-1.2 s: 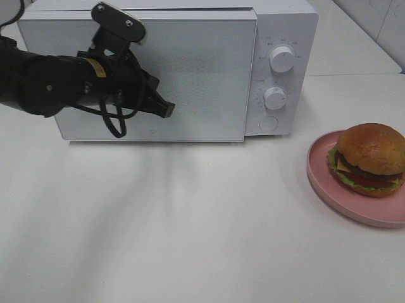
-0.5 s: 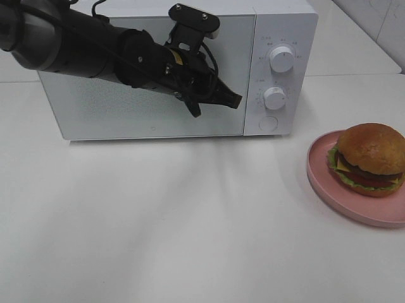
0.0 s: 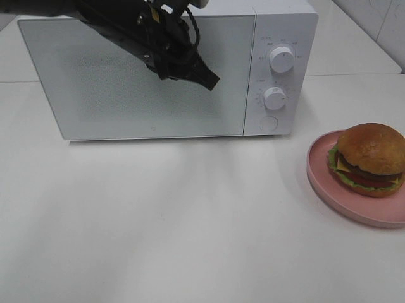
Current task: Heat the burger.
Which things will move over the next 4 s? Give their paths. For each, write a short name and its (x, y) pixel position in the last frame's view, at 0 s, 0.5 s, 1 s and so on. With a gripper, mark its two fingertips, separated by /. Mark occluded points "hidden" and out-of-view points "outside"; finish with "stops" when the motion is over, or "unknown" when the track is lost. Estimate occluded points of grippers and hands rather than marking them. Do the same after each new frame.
black robot gripper: (215, 84)/(203, 83) (168, 79)/(149, 81) outside outside outside outside outside outside outside

